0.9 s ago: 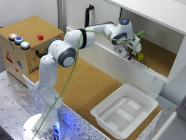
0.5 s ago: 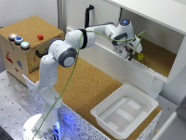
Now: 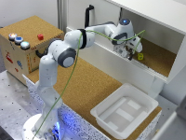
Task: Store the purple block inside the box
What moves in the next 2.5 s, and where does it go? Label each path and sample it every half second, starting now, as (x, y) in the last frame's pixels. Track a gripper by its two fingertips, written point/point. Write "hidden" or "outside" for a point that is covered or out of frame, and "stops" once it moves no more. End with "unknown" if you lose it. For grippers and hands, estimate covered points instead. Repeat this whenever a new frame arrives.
purple block: hidden hidden hidden (120, 79) (124, 91) (128, 101)
gripper: (134, 50)/(131, 48) (128, 51)/(125, 49) (123, 61)/(120, 59) (123, 78)/(120, 76) (129, 92)/(125, 90) (132, 99)/(128, 97)

